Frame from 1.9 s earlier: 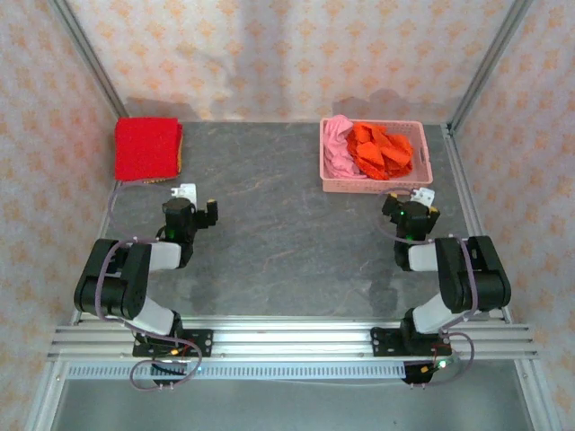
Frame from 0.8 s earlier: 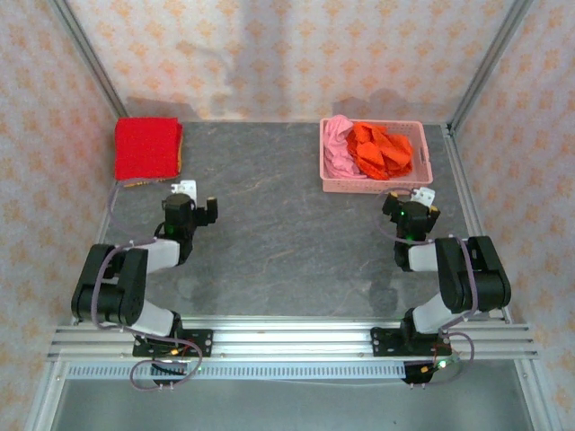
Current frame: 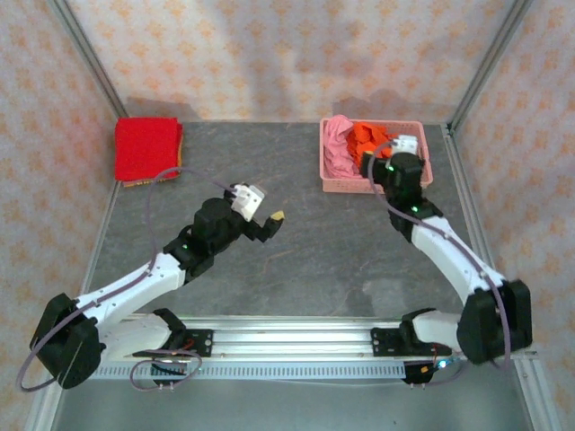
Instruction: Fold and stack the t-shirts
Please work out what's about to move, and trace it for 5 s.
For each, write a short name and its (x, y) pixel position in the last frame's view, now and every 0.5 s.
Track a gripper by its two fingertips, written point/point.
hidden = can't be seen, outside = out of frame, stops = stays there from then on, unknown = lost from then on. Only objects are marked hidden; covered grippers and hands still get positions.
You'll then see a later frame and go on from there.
pink plastic basket: (376, 155) (376, 155) (376, 155) (381, 152) (398, 149) (413, 144) (418, 142) stops
pink t-shirt: (349, 151) (349, 151) (351, 150) (357, 148) (376, 145) (393, 139) (398, 137) stops
orange t-shirt: (379, 150) (379, 150) (381, 149) (385, 147) (401, 143) (416, 138) (420, 136) (420, 136) (420, 136) (419, 136) (413, 137)
robot's left gripper: (252, 189)/(280, 211) (269, 199)/(294, 224) (269, 201)/(293, 226) (268, 202)/(293, 227) (269, 203)/(293, 228) (269, 204)/(293, 228) (269, 204)/(293, 228) (273, 205)/(297, 230) (293, 204)/(316, 230) (295, 202)/(317, 228) (290, 196)/(314, 222)
robot's right gripper: (373, 154)/(407, 158) (322, 160)/(343, 160) (320, 160)/(333, 161) (320, 165)/(325, 165) (343, 160)/(346, 160) (361, 154)/(364, 154) (364, 149)/(373, 148) (361, 130)/(387, 133) (405, 133)/(429, 145) (409, 144)/(410, 144) (417, 104)/(418, 104)

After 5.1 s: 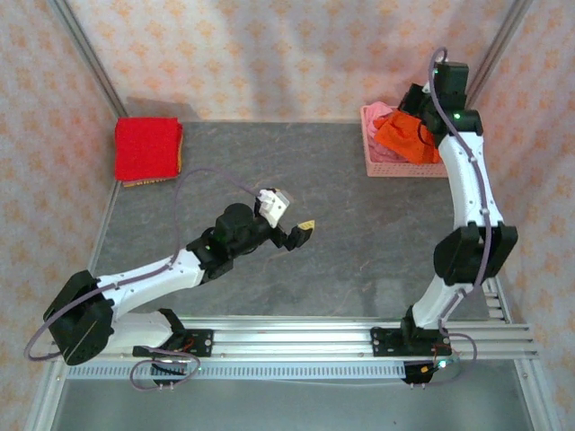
orange t-shirt: (412, 137) (324, 143) (307, 185) (311, 213) (311, 213) (311, 212) (312, 212) (305, 205) (306, 186) (311, 187) (317, 194)
robot's left gripper: (288, 195)/(312, 221) (280, 198)/(305, 223) (254, 207)/(283, 230) (224, 222)/(255, 218) (246, 232)/(261, 230) (261, 232)/(261, 232) (261, 231)/(261, 231) (251, 218)/(251, 218) (207, 147)/(207, 147) (199, 149)/(199, 149) (158, 151)/(158, 151)
robot's right gripper: (411, 97)/(411, 97) (339, 91)/(340, 91) (327, 137)/(352, 142) (341, 195)/(366, 202) (343, 230)/(366, 238) (346, 230)/(368, 238) (344, 247)/(354, 250) (354, 227)/(354, 227) (395, 147)/(396, 147) (386, 148)/(387, 148) (328, 115)/(329, 115)

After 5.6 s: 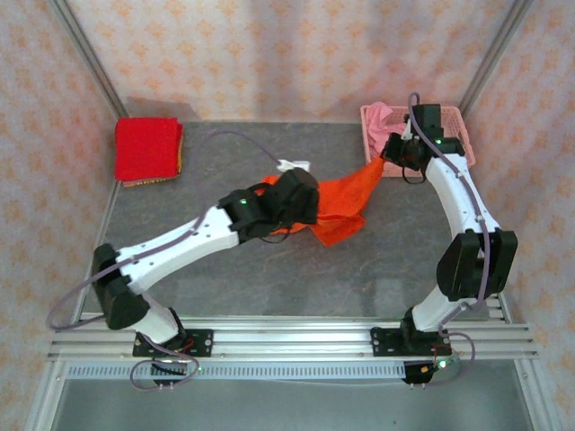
orange t-shirt: (323, 202) (325, 211) (327, 217) (327, 217) (324, 213) (301, 193) (290, 169) (289, 167) (286, 169) stops
robot's left gripper: (311, 201)/(311, 201) (319, 221)/(353, 230) (218, 206)/(249, 193) (234, 222)/(253, 210) (257, 224)/(257, 224) (227, 162)/(227, 162) (188, 122)/(189, 122) (195, 93)/(196, 93) (178, 112)/(178, 112) (178, 232)/(208, 218) (202, 186)/(226, 175)
robot's right gripper: (388, 152)/(389, 152) (389, 170)/(412, 179) (328, 211)/(351, 210) (329, 234)/(331, 234) (336, 229)/(337, 229) (369, 167)/(370, 167) (410, 123)/(410, 123) (378, 91)/(378, 91) (369, 112)/(369, 112) (333, 218)/(356, 212) (331, 204)/(352, 209)

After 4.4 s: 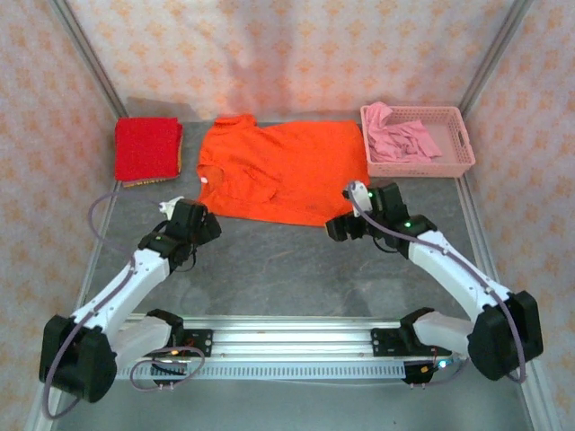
orange t-shirt: (283, 171) (283, 171) (283, 171) (283, 171) (283, 171) (283, 171) (281, 173) (277, 179) (274, 186) (272, 192) (273, 200)
robot's left gripper: (178, 235)/(209, 222) (195, 199)/(221, 187) (225, 171)/(241, 164) (236, 172)/(248, 167) (245, 172)/(246, 172) (229, 170)/(229, 170) (206, 216)/(207, 215) (189, 268)/(203, 260) (193, 247)/(211, 237) (211, 237)/(223, 230) (210, 255)/(222, 247)
robot's right gripper: (329, 224)/(350, 214) (332, 205)/(354, 210) (332, 203)/(354, 208) (334, 208)/(355, 213) (333, 210)/(355, 215) (333, 210)/(355, 215) (345, 205)/(367, 212) (349, 204)/(371, 212) (337, 210)/(353, 215) (346, 224)/(352, 226) (355, 238)/(361, 241)

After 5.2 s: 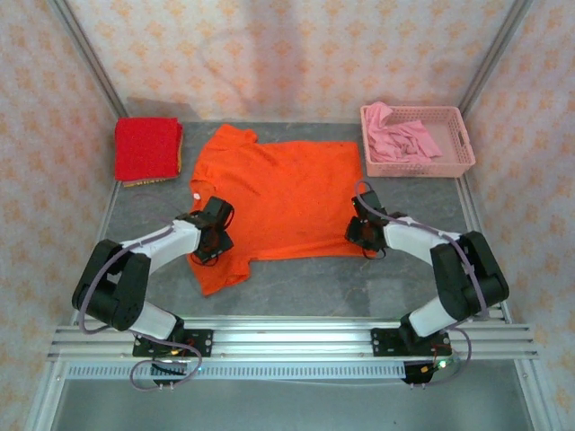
robot's left gripper: (210, 253)/(223, 246) (186, 264)/(208, 249) (196, 291)/(208, 279) (202, 289)/(208, 282) (203, 287)/(203, 287) (205, 282)/(205, 282) (207, 279)/(207, 278) (206, 279)/(207, 279) (206, 275)/(206, 275) (203, 272)/(203, 272) (205, 253)/(205, 253)
robot's right gripper: (352, 235)/(360, 238) (352, 217)/(370, 227) (351, 224)/(370, 234) (351, 225)/(371, 234) (356, 226)/(383, 242) (366, 242)/(381, 254) (368, 248)/(378, 256) (373, 255)/(376, 258) (373, 251)/(374, 251) (377, 246)/(377, 247) (375, 230)/(376, 230)

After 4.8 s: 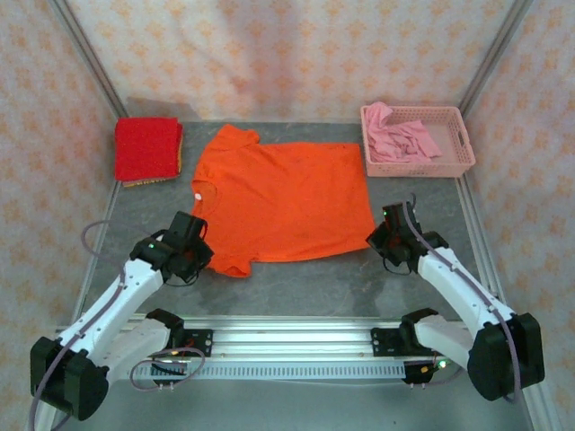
orange t-shirt: (276, 201) (275, 195) (277, 189) (277, 188) (277, 187) (277, 184) (277, 182) stops
robot's left gripper: (203, 260)/(203, 260) (203, 234)/(204, 234) (196, 225)/(196, 225) (195, 210)/(195, 210) (198, 199)/(198, 199) (199, 186)/(199, 186) (195, 181)/(195, 181) (198, 177)/(198, 177) (201, 173)/(201, 173) (204, 171)/(204, 171) (202, 164)/(202, 164)
robot's right gripper: (377, 242)/(377, 242) (373, 219)/(374, 219) (378, 215)/(378, 216) (376, 216)/(376, 216) (377, 210)/(377, 211) (377, 203)/(377, 203) (371, 195)/(371, 195) stops

